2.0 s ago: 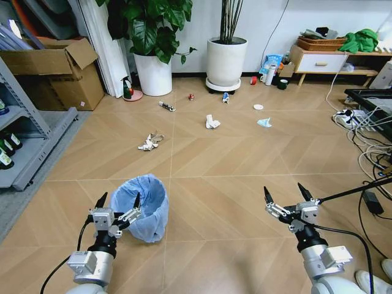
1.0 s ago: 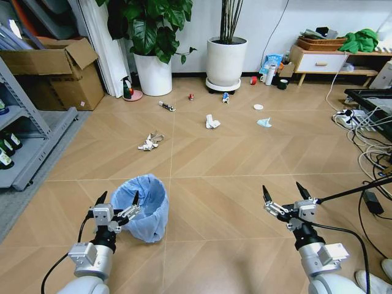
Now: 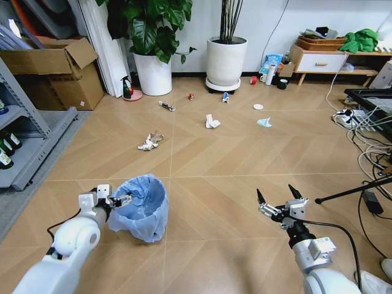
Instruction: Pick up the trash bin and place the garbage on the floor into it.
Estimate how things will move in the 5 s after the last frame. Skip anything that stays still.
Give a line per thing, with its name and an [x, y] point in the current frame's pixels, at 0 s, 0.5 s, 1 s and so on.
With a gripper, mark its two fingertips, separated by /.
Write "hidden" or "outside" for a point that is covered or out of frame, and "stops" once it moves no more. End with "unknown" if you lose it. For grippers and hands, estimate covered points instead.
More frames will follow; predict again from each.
trash bin with blue liner: [139, 208] [139, 208] [139, 208] [142, 207] [142, 192] [141, 184] [144, 187] [145, 187] stops
crumpled brown and white paper: [151, 142] [151, 142] [151, 142] [151, 142] [151, 142] [151, 142] [151, 145] [151, 155] hidden hidden [187, 202]
long black and white wrapper: [167, 107] [167, 107] [167, 107] [167, 107] [167, 107] [167, 107] [167, 109] [169, 115] [173, 123] [183, 131] [194, 139]
crumpled white paper: [212, 123] [212, 123] [212, 123] [212, 123] [212, 123] [212, 123] [213, 125] [217, 134] [226, 144] [241, 155] [257, 166]
robot's left gripper: [108, 195]/[130, 193] [109, 197]/[130, 195] [113, 200]/[126, 200] [122, 199]/[124, 199] [117, 186]/[118, 186] [115, 183]/[115, 183] [118, 185]/[118, 185] stops
robot's right gripper: [287, 185]/[260, 190] [287, 185]/[260, 190] [288, 185]/[261, 189] [289, 185]/[262, 188] [295, 179]/[267, 181] [300, 174]/[272, 177] [301, 174]/[272, 177] [300, 174]/[270, 178] [298, 175]/[269, 179] stops

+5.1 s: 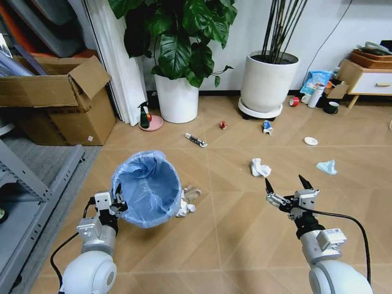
trash bin with blue liner: [146, 189] [146, 189] [144, 187] [140, 189] [136, 193] [136, 194] [134, 194] [132, 194] [141, 197] [153, 207] [154, 204]
crumpled brown and white paper: [187, 202] [200, 221] [207, 229] [206, 228] [206, 228] [206, 228] [206, 227] [210, 224] [221, 177] [186, 156] [170, 173]
long black and white wrapper: [196, 140] [207, 150] [213, 155] stops
crumpled white paper: [260, 168] [278, 182] [288, 189] stops
robot's left gripper: [120, 186]/[120, 186] [120, 186]/[120, 186] [121, 184]/[121, 184] [115, 187]/[115, 187] [110, 191]/[110, 191] [109, 192]/[109, 192] [107, 193]/[107, 193] [105, 191]/[105, 191] [112, 190]/[112, 190] [130, 195]/[131, 195] [137, 191]/[137, 191]
robot's right gripper: [297, 176]/[268, 180] [296, 177]/[267, 181] [274, 192]/[251, 197] [238, 206]/[224, 218] [212, 216]/[200, 228] [209, 223]/[198, 234] [203, 227]/[198, 232] [207, 223]/[207, 223] [215, 190]/[215, 190] [185, 156]/[185, 157] [164, 180]/[164, 181]

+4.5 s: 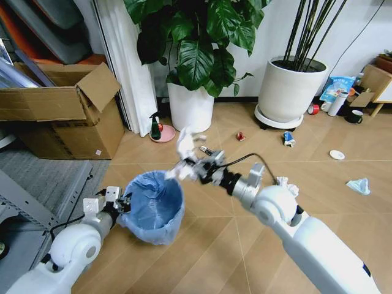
trash bin with blue liner: [153, 207] [154, 204] [155, 201] [154, 198] [154, 194] [154, 193] [154, 194] [155, 193] [154, 195] stops
crumpled brown and white paper: [186, 156] [170, 173] [160, 184] [158, 189] [155, 194] [155, 196] [155, 196] [155, 196] [155, 198] stops
long black and white wrapper: [212, 154] [212, 154] [212, 154] [212, 154] [212, 154] [213, 162] [215, 175] [219, 200] [219, 207] stops
crumpled white paper: [287, 188] [287, 188] [287, 188] [287, 188] [287, 188] hidden hidden [322, 262] [324, 265] stops
robot's left gripper: [130, 195]/[131, 195] [137, 191]/[137, 191] [135, 189]/[135, 189] [130, 185]/[130, 185] [130, 183]/[130, 183] [130, 184]/[130, 184] [131, 184]/[131, 184] [131, 185]/[131, 185] [130, 186]/[130, 186] [128, 185]/[128, 185] [127, 186]/[127, 186]
robot's right gripper: [185, 156]/[185, 157] [164, 180]/[164, 181] [162, 178]/[152, 191] [186, 153]/[167, 167] [256, 152]/[235, 159] [256, 166]/[235, 172] [256, 168]/[236, 174] [255, 172]/[235, 178] [251, 183]/[235, 191] [230, 198]/[218, 209] [225, 199]/[213, 207]

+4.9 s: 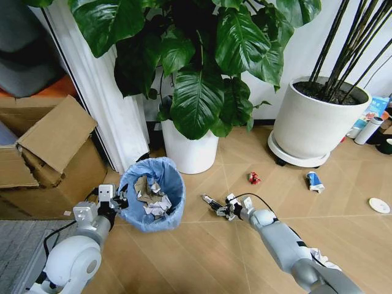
trash bin with blue liner: [151, 194] [152, 194] [152, 194] [152, 198] [156, 204] [161, 208] [161, 208] [159, 205] [159, 203] stops
crumpled brown and white paper: [153, 197] [153, 197] [153, 197] [154, 200] [157, 206] [163, 209] [163, 209] [161, 207] [162, 204] [162, 203] [164, 203]
long black and white wrapper: [219, 207] [219, 207] [220, 207] [221, 189] [211, 170] [190, 161] [165, 167] [149, 173] [158, 200] stops
robot's left gripper: [127, 186]/[127, 186] [127, 187]/[127, 187] [127, 186]/[127, 186] [127, 187]/[127, 187] [132, 196]/[132, 196] [140, 194]/[141, 194] [140, 194]/[140, 194] [138, 192]/[138, 192] [138, 190]/[138, 190] stops
robot's right gripper: [225, 198]/[213, 207] [223, 203]/[215, 208] [220, 207]/[219, 208] [221, 195]/[221, 195] [218, 161]/[218, 161] [191, 165]/[191, 165] [167, 170]/[167, 170] [154, 173]/[151, 176] [162, 165]/[150, 178] [207, 159]/[188, 171] [251, 169]/[231, 178]

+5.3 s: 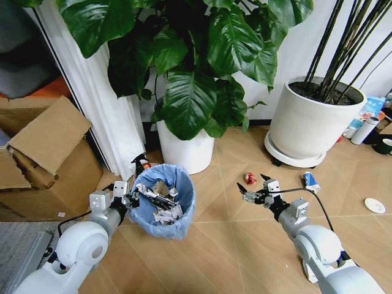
crumpled white paper: [317, 267] [306, 270] [284, 272] [265, 273] [263, 273] [262, 273] [262, 273] [260, 271] [261, 265] [264, 228] [229, 200]
robot's right gripper: [258, 175]/[238, 183] [261, 178]/[241, 185] [263, 180]/[243, 188] [267, 187]/[248, 196] [276, 227]/[263, 245] [274, 256]/[262, 274] [265, 260]/[252, 275] [257, 263]/[251, 269] [259, 260]/[258, 260] [261, 224]/[261, 224] [228, 163]/[228, 164]

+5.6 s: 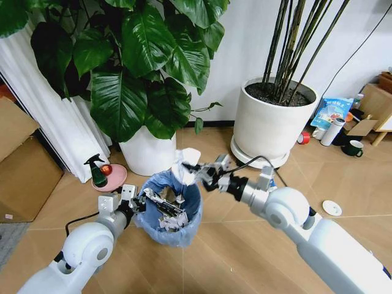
crumpled white paper: [186, 166] [181, 188] [176, 208] [174, 215] stops
robot's right gripper: [184, 165]/[184, 165] [179, 180]/[172, 188] [188, 168]/[173, 184] [235, 156]/[216, 166] [261, 171]/[241, 178] [261, 174]/[241, 180] [261, 173]/[241, 179] [261, 173]/[240, 179] [257, 173]/[237, 180] [255, 174]/[236, 181] [254, 176]/[235, 183]

